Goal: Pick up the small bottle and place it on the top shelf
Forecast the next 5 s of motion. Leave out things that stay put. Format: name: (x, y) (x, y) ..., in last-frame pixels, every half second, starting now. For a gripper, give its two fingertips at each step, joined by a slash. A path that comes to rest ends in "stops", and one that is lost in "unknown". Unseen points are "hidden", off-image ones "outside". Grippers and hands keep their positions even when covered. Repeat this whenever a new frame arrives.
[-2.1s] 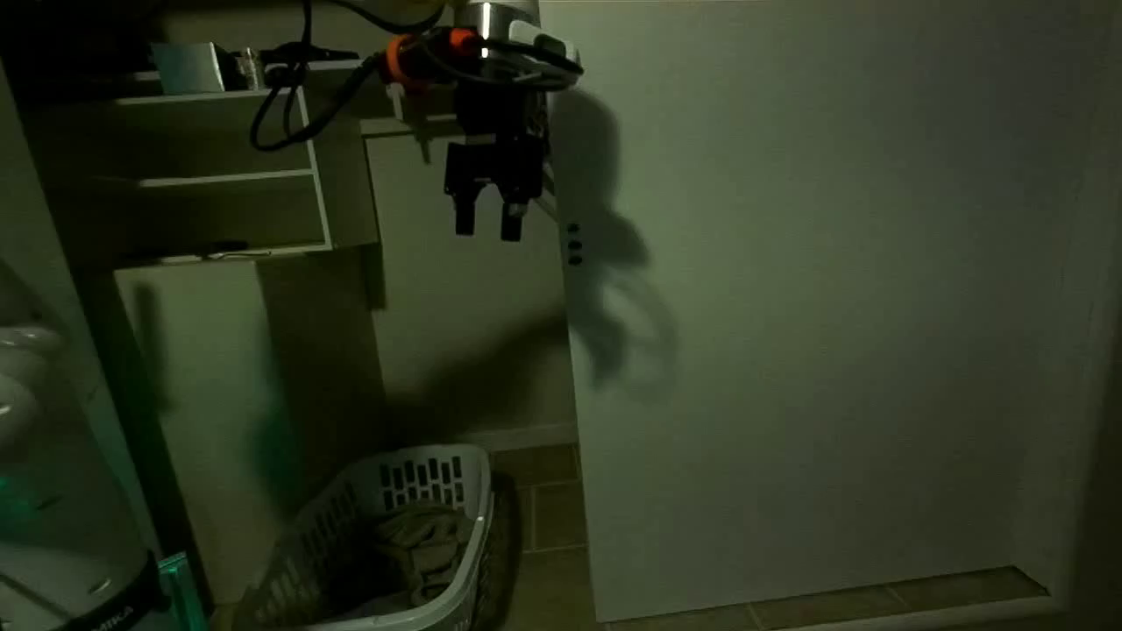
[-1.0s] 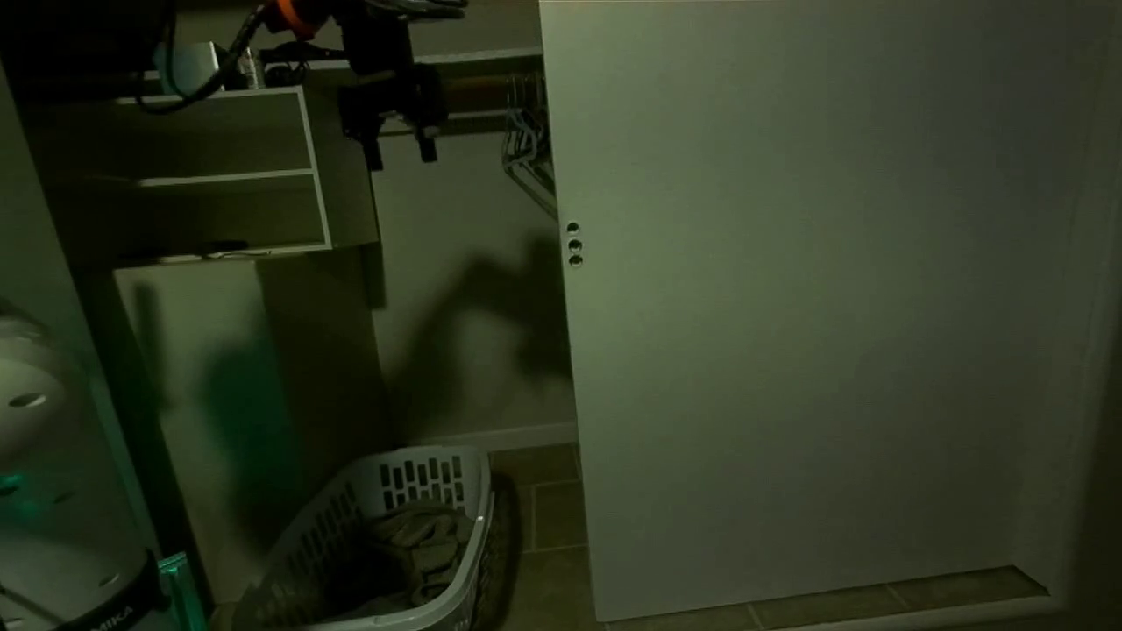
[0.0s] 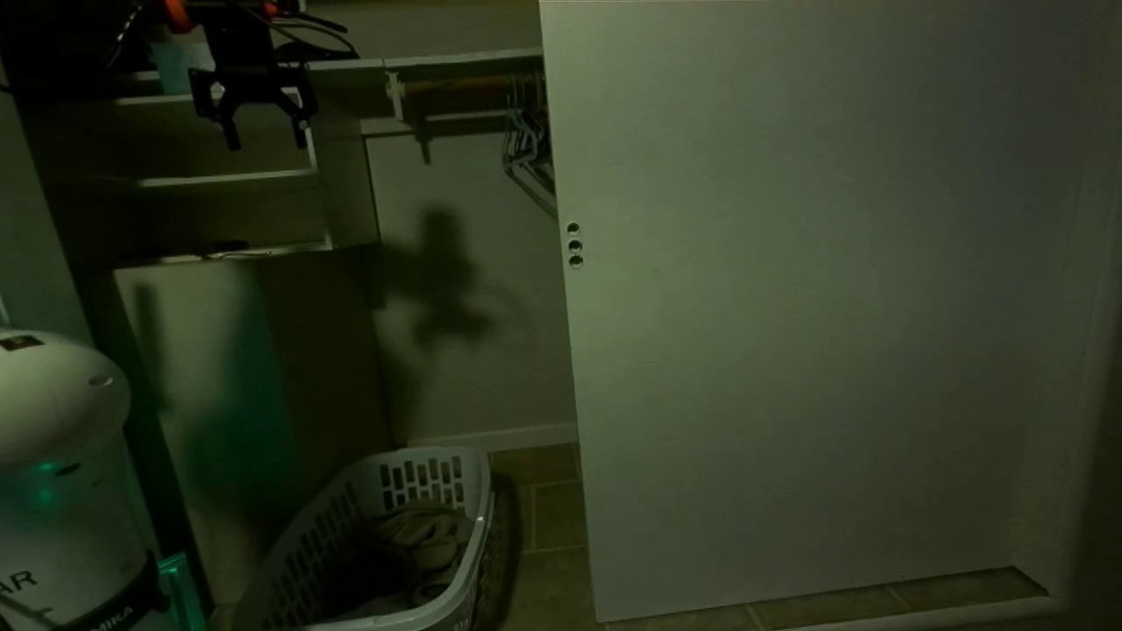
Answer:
gripper: (304, 147)/(243, 150) (307, 145)/(246, 148) (288, 107)/(233, 114) (246, 94)/(195, 99) (233, 88)/(185, 93) (233, 87)/(184, 92) (240, 62)/(195, 73) (232, 45)/(191, 60) (226, 41)/(184, 54) (229, 44)/(185, 54) (244, 49)/(200, 56)

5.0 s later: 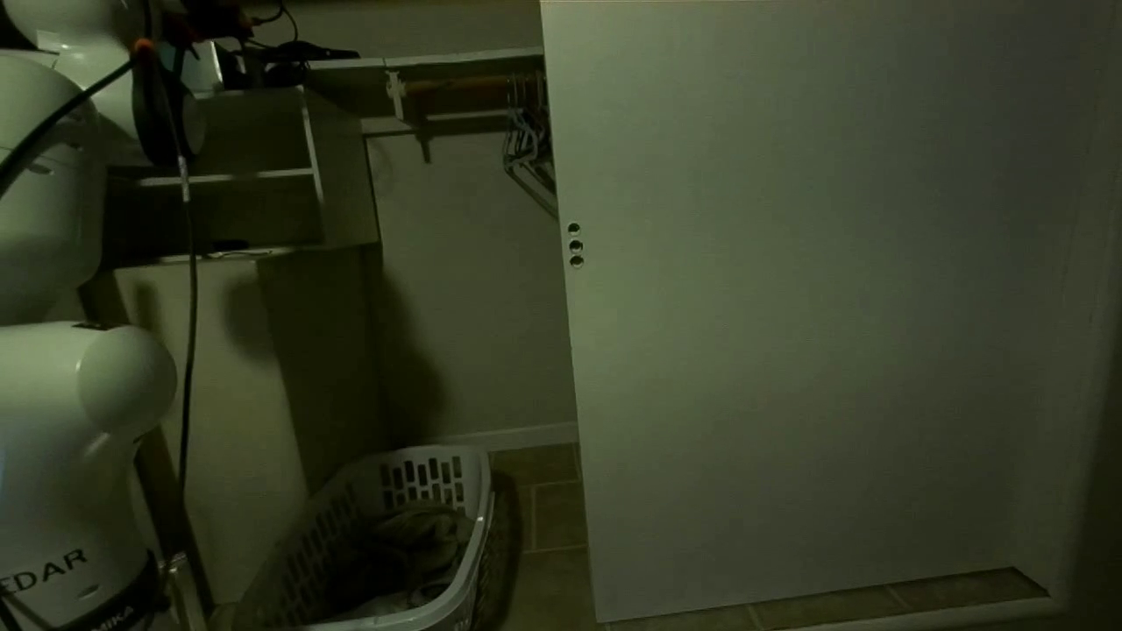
small clear bottle: (251, 68) (251, 68) (251, 68) (251, 68) (251, 68) hidden hidden hidden hidden hidden (228, 57)
gripper: (244, 49)/(200, 56) (247, 49)/(204, 56) (254, 48)/(214, 57) (261, 51)/(223, 61) (255, 55)/(232, 61) (259, 51)/(224, 60) (265, 53)/(228, 64) (266, 57)/(239, 65) (261, 55)/(244, 60) (253, 45)/(235, 49) (221, 14)/(201, 17)

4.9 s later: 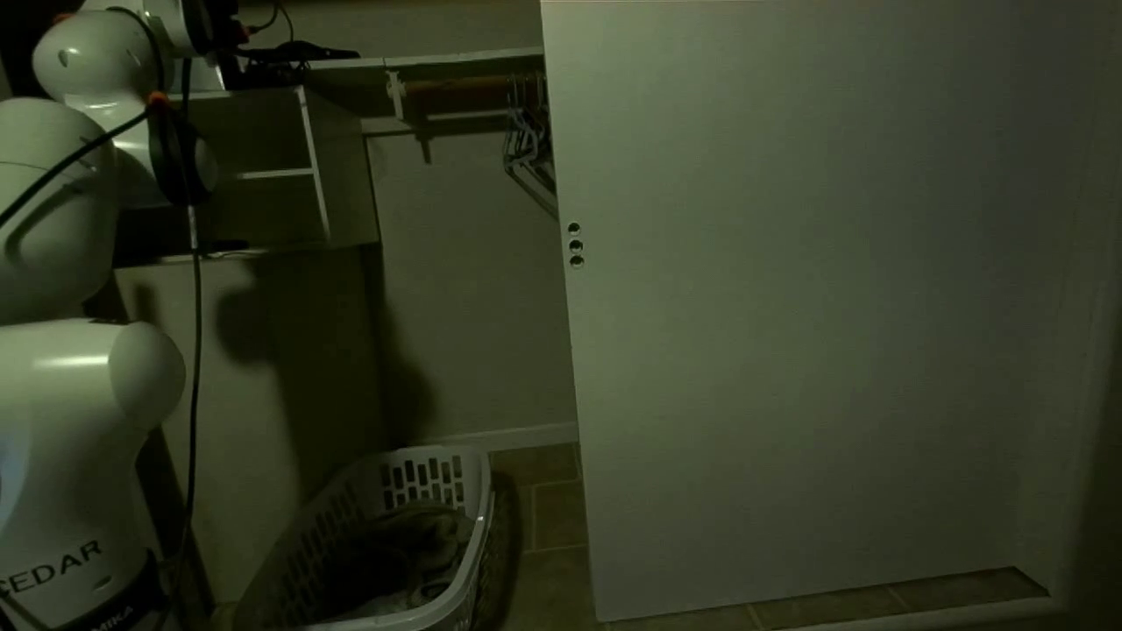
small clear bottle: (230, 58) (213, 48) (210, 42) (208, 41) (206, 47) (205, 56) (204, 65) (207, 76) (211, 81) (216, 81) (225, 87)
gripper: (225, 15)/(205, 19) (210, 15)/(189, 17) (217, 14)/(196, 17) (215, 15)/(194, 18) (214, 31)/(192, 33) (205, 25)/(183, 27) (210, 54)/(189, 56) (211, 75)/(191, 80) (222, 65)/(204, 73) (223, 65)/(205, 74) (238, 75)/(222, 85)

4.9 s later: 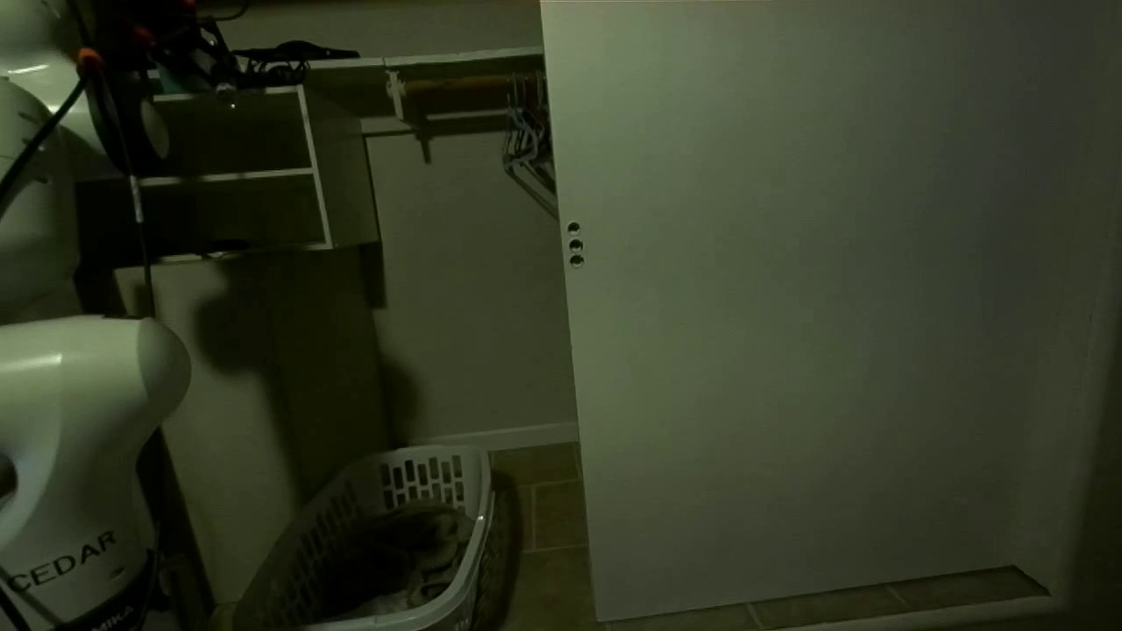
small clear bottle: (224, 86) (229, 92) (233, 101) (240, 110) (218, 111) (225, 104) (253, 110) (259, 115) (264, 126) (272, 139) (279, 150)
gripper: (234, 73)/(217, 83) (241, 77)/(226, 87) (237, 93)/(220, 99) (250, 101)/(232, 106) (234, 100)/(217, 109) (233, 89)/(218, 101) (264, 91)/(250, 102) (265, 100)/(248, 105) (272, 115)/(255, 117) (286, 130)/(269, 131) (290, 137)/(273, 138)

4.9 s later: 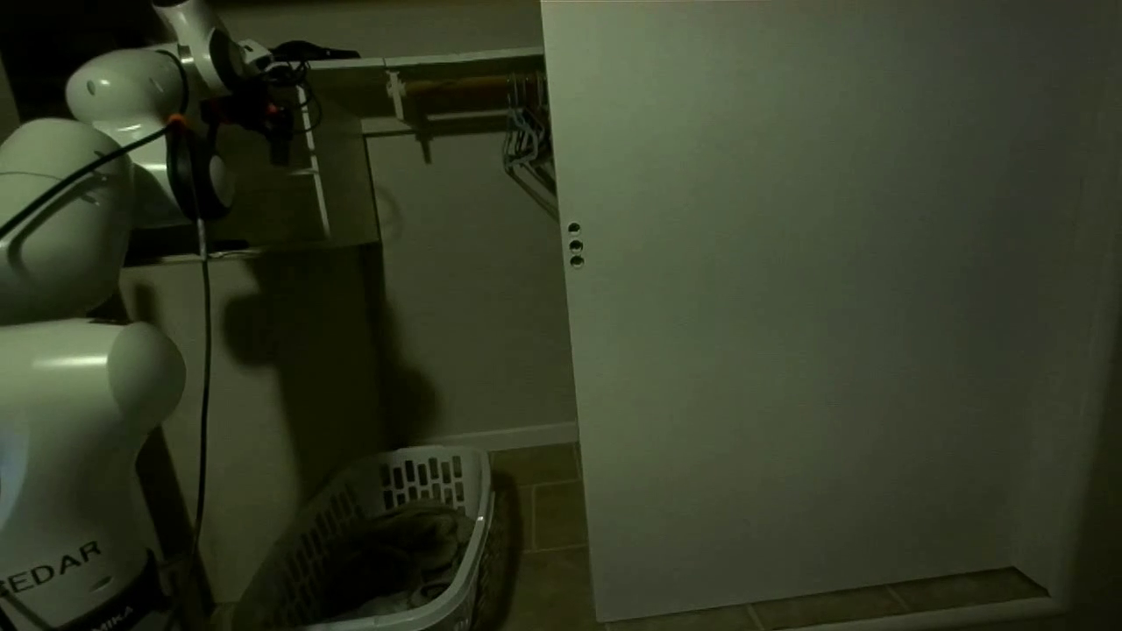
gripper: (289, 136)/(272, 137) (290, 137)/(274, 138) (292, 141)/(276, 142) (298, 141)/(281, 143) (300, 141)/(283, 143) (303, 142)/(273, 144) (301, 147)/(266, 150) (302, 137)/(267, 144) (285, 118)/(246, 125) (265, 113)/(222, 118) (263, 119)/(219, 123)

